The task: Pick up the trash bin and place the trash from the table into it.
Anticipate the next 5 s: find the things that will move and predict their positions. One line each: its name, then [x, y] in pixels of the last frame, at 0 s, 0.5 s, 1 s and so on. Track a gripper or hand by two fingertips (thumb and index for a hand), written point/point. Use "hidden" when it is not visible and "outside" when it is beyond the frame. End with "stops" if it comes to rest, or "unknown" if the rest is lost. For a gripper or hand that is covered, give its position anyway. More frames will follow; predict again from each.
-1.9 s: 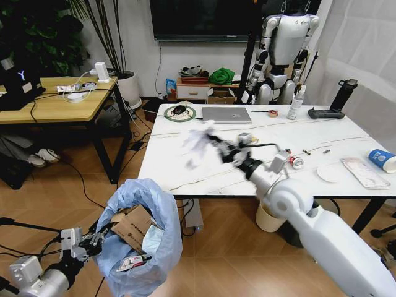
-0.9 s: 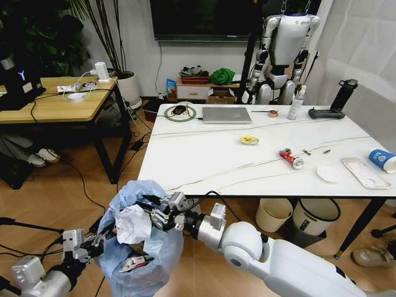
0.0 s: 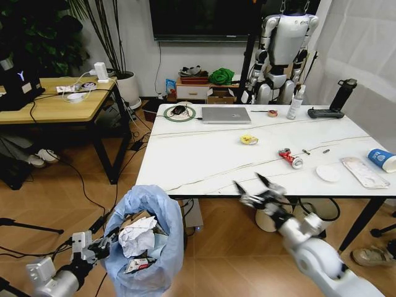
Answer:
trash bin with blue liner: [144, 243] [148, 249] [153, 249] [155, 252] [157, 252] [158, 252] [159, 252] [150, 251] [144, 248] [140, 247] [141, 244]
crumpled white paper: [137, 236] [142, 244] [147, 244] [149, 249] [150, 249] [152, 250] [153, 251] [144, 249] [137, 247] [134, 246] [134, 244]
yellow wrapper: [249, 140] [249, 140] [249, 140] [248, 140] [236, 140] [226, 140] [215, 140] stops
crushed red can: [291, 159] [291, 159] [291, 159] [290, 159] [276, 159] [266, 159] [254, 159] [251, 159] [251, 159] [251, 159] hidden
white plastic lid: [329, 174] [329, 174] [329, 174] [327, 174] [312, 174] [301, 174] [288, 174] [285, 174] [285, 174] [285, 174] hidden
blue paper cup: [384, 161] [384, 161] [384, 161] [383, 161] [371, 161] [361, 161] [348, 161] [345, 160] stops
black water bottle: [343, 97] [343, 97] [343, 97] [342, 97] [332, 97] [325, 97] [316, 97] stops
black bottle cap: [348, 84] [348, 84] [348, 84] [347, 84] [337, 84] [330, 84] [321, 84] stops
robot's left gripper: [116, 230]/[116, 229] [121, 234]/[121, 234] [127, 235]/[127, 235] [129, 240]/[129, 240] [130, 240]/[130, 240] [132, 240]/[132, 240] [133, 241]/[133, 241] [124, 240]/[124, 240] [116, 238]/[116, 238] [113, 237]/[113, 237] [112, 234]/[112, 234]
robot's right gripper: [249, 173]/[231, 181] [295, 194]/[273, 195] [298, 204]/[276, 202] [296, 204]/[274, 202] [295, 204]/[273, 202] [295, 204]/[273, 203] [293, 205]/[271, 203] [288, 186]/[266, 187] [286, 146]/[265, 148] [269, 141]/[249, 147] [231, 137]/[216, 144]

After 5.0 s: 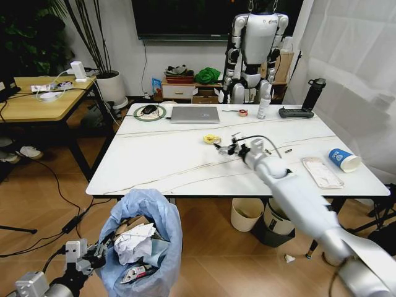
crumpled white paper: [134, 244] [135, 243] [136, 242] [136, 241] [136, 240] [136, 240] [137, 241] [138, 241] [137, 239] [139, 240] [142, 243]
yellow wrapper: [212, 140] [212, 140] [212, 139] [212, 139] [212, 139] [210, 137] [201, 131] [192, 125] [144, 181] [138, 215] [144, 223]
robot's left gripper: [112, 234]/[112, 234] [112, 233]/[112, 233] [112, 232]/[113, 232] [113, 231]/[113, 231] [113, 230]/[113, 230] [113, 231]/[113, 231] [113, 231]/[113, 231] [115, 231]/[115, 231] [115, 229]/[115, 229] [116, 228]/[116, 228] [120, 231]/[120, 231]
robot's right gripper: [231, 137]/[216, 144] [225, 132]/[210, 141] [223, 135]/[209, 144] [221, 137]/[206, 146] [221, 139]/[207, 147] [219, 140]/[211, 145] [215, 142]/[215, 142] [201, 130]/[200, 130] [149, 182]/[149, 182] [143, 208]/[139, 214] [181, 154]/[167, 167]

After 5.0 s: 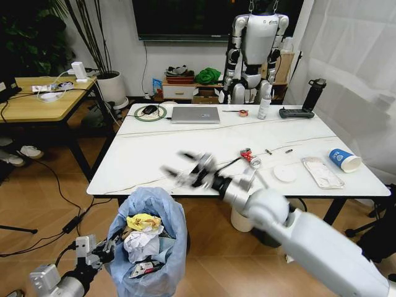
crushed red can: [251, 159] [251, 159] [251, 159] [251, 159] [251, 159] [225, 141] [195, 167] [162, 222] [157, 245] [166, 245] [168, 243]
black water bottle: [313, 96] [313, 96] [313, 96] [313, 96] [313, 96] [313, 96] [313, 96] [313, 96] [351, 102] [389, 108] hidden
hand on the right: outside outside outside outside outside outside outside [321, 90]/[313, 95] [352, 92]/[346, 99] [384, 94]/[378, 103] outside
robot's left gripper: [120, 231]/[120, 231] [123, 229]/[123, 229] [124, 228]/[124, 228] [123, 228]/[123, 228] [123, 227]/[123, 227] [122, 225]/[122, 225] [120, 222]/[120, 222] [120, 221]/[120, 221] [123, 232]/[123, 232] [125, 227]/[125, 227] [125, 226]/[125, 226]
robot's right gripper: [181, 154]/[167, 167] [260, 151]/[241, 155] [270, 162]/[252, 164] [259, 158]/[247, 160] [258, 160]/[249, 162] [242, 140]/[233, 142] [175, 153]/[166, 159] [152, 198]/[141, 212] [206, 165]/[187, 177] [265, 160]/[244, 164] [282, 168]/[262, 171]

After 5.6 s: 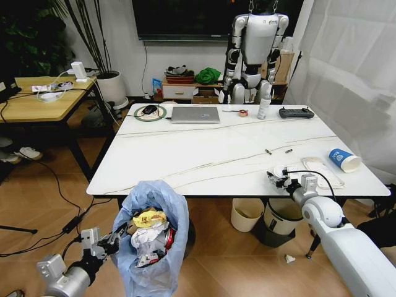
trash bin with blue liner: [152, 240] [152, 239] [152, 239] [153, 238] [153, 240] [153, 244] [159, 246] [165, 248] [171, 251] stops
crumpled white paper: [149, 239] [148, 238] [148, 238] [149, 237] [150, 240] [149, 246] [154, 249] [160, 252] [166, 254] stops
yellow wrapper: [150, 220] [149, 218] [150, 218] [150, 218] [149, 222] [152, 227] [158, 231] [165, 234] [172, 238] stops
white plastic lid: [285, 174] [282, 173] [259, 160] [176, 177] [151, 204] [149, 231] [158, 240] [169, 246] [179, 251] stops
blue paper cup: [345, 160] [345, 160] [345, 160] [345, 160] [345, 160] [345, 160] [344, 160] [343, 161] [343, 161] [330, 161] [317, 160]
robot's left gripper: [125, 225]/[125, 225] [124, 224]/[124, 224] [124, 224]/[125, 224] [125, 223]/[125, 223] [125, 225]/[126, 225] [126, 230]/[126, 230] [129, 235]/[129, 235] [140, 241]/[140, 241] [145, 241]/[145, 241] stops
robot's right gripper: [282, 172]/[269, 173] [276, 174]/[273, 174] [252, 160]/[252, 160] [169, 181]/[169, 181] [145, 213]/[144, 215] [175, 198]/[163, 211] [256, 185]/[236, 192] [289, 211]/[268, 211] stops

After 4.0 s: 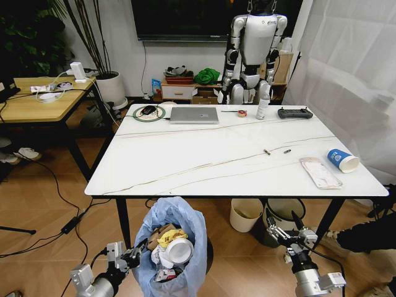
trash bin with blue liner: [171, 251] [172, 251] [173, 251] [174, 251] [175, 251] [173, 252] [171, 252] [164, 249] [160, 247] stops
crumpled white paper: [166, 254] [167, 255] [167, 256] [168, 257] [170, 257] [167, 258] [165, 259] [158, 254] [155, 251] stops
yellow wrapper: [172, 238] [173, 239] [174, 240] [174, 241] [176, 241] [174, 241] [172, 242] [165, 237] [161, 234] stops
white plastic lid: [179, 251] [180, 252] [181, 253] [182, 254] [183, 254] [181, 255] [179, 256] [173, 250] [170, 247] stops
blue paper cup: [343, 161] [330, 161] [317, 160] [304, 160] [287, 160] [282, 160] [277, 160] [277, 160] [277, 160] [277, 160] [272, 157]
black water bottle: hidden hidden hidden hidden hidden hidden [379, 241] [351, 209] [332, 177] [324, 162] [316, 147]
black bottle cap: hidden hidden hidden hidden hidden hidden [367, 236] [339, 205] [322, 174] [315, 160] [309, 144]
hand on the right: outside outside outside outside outside outside [379, 226]/[384, 242] [347, 201]/[351, 212] [331, 169]/[333, 178] [324, 155]/[326, 163] [318, 140]/[319, 148]
robot's left gripper: [145, 241]/[145, 241] [146, 242]/[146, 242] [146, 243]/[146, 243] [147, 243]/[147, 243] [148, 243]/[148, 243] [149, 244]/[149, 244] [143, 244]/[144, 244] [135, 239]/[135, 239] [132, 237]/[132, 237] stops
robot's right gripper: [291, 213]/[269, 211] [289, 212]/[268, 211] [289, 211]/[268, 210] [289, 211]/[268, 210] [289, 211]/[268, 210] [289, 207]/[267, 208] [286, 173]/[263, 175] [279, 158]/[258, 160] [279, 163]/[260, 162] [276, 162]/[265, 161] [271, 162]/[270, 162]

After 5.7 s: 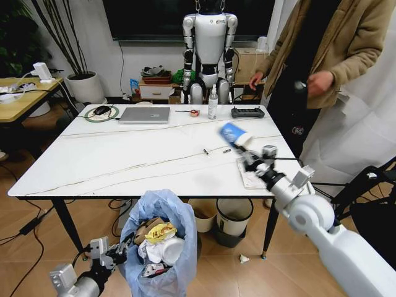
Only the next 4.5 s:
trash bin with blue liner: [159, 244] [157, 244] [156, 245] [155, 246] [153, 243] [152, 242] stops
crumpled white paper: [154, 248] [153, 247] [151, 248] [150, 251] [148, 249] [147, 248] stops
blue paper cup: [235, 135] [164, 187] [152, 219] [155, 246] [153, 250] [152, 249] stops
black water bottle: [299, 99] [283, 79] [279, 75] [278, 75] [278, 76] [278, 76] [278, 76] [278, 77] hidden hidden
black bottle cap: [300, 87] [283, 67] [281, 62] [282, 62] [282, 65] [286, 65] [285, 65] [293, 75] [313, 99] [334, 122]
hand on the right: [309, 78]/[307, 90] [290, 64]/[288, 71] [285, 59]/[282, 67] [283, 57]/[279, 67] [280, 58]/[277, 67] [288, 62]/[284, 70] [288, 63]/[284, 71] [295, 73]/[291, 79] [312, 96]/[311, 102] [329, 120]/[332, 124]
hand on the left: [256, 84]/[251, 88] [271, 70]/[271, 77] [274, 66]/[274, 74] [275, 64]/[273, 73] [277, 64]/[274, 74] [281, 65]/[278, 76] [281, 66]/[279, 77] [281, 67]/[279, 78] outside outside
robot's left gripper: [132, 235]/[132, 235] [130, 233]/[130, 233] [129, 231]/[129, 231] [129, 233]/[129, 233] [125, 234]/[125, 234] [124, 232]/[124, 232] [124, 232]/[124, 232] stops
robot's right gripper: [238, 144]/[237, 144] [163, 204]/[162, 204] [161, 225]/[158, 231] [185, 196]/[171, 213] [237, 141]/[218, 142] [228, 147]/[210, 148] [231, 150]/[213, 151] [234, 152]/[217, 152] [231, 152]/[219, 152] [227, 153]/[224, 153]

